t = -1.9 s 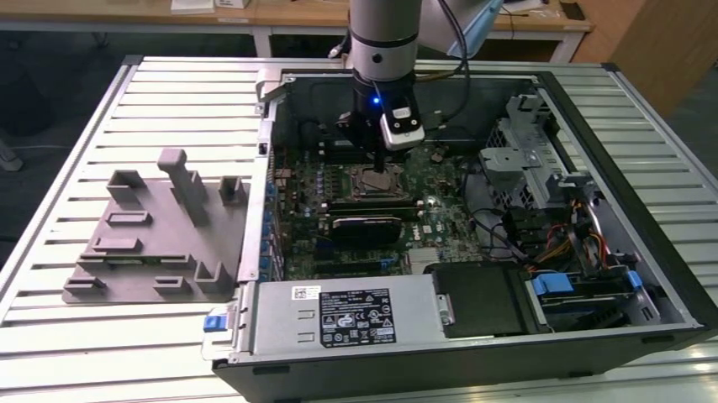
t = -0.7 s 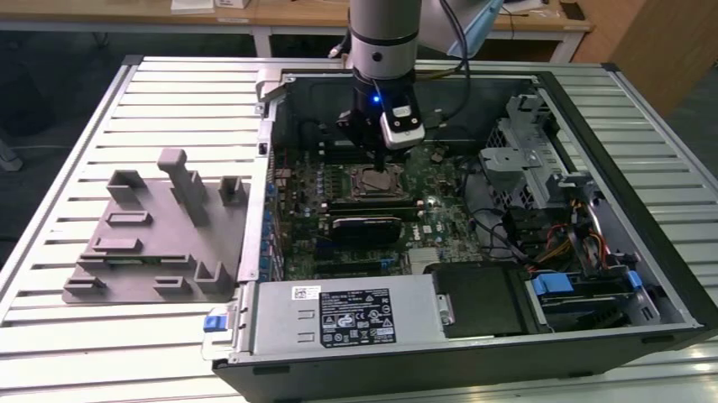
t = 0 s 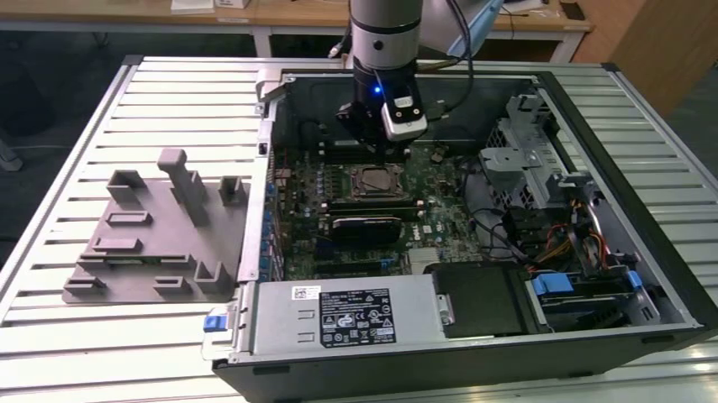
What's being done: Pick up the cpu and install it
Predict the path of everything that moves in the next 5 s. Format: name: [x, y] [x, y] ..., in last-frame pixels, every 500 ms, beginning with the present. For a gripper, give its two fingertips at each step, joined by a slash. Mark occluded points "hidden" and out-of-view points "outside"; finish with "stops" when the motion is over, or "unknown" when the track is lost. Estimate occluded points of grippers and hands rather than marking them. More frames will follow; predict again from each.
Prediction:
gripper: [380, 168]/[379, 168] [380, 168]/[379, 168] [380, 171]/[380, 170] [381, 175]/[381, 175] [382, 180]/[381, 180] [382, 185]/[382, 185] [382, 187]/[382, 187] [381, 188]/[381, 188] stops

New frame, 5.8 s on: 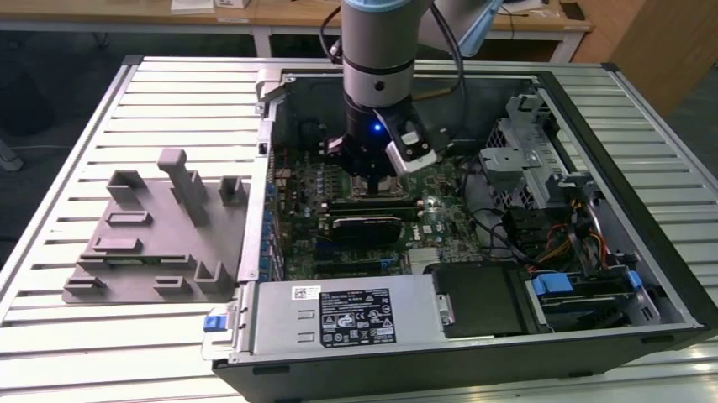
gripper: [372, 195]/[371, 195] [371, 197]/[370, 197] [370, 197]/[370, 197] [368, 198]/[368, 198] [365, 198]/[365, 198] [362, 199]/[362, 199] [360, 199]/[359, 199] [358, 198]/[358, 198] stops

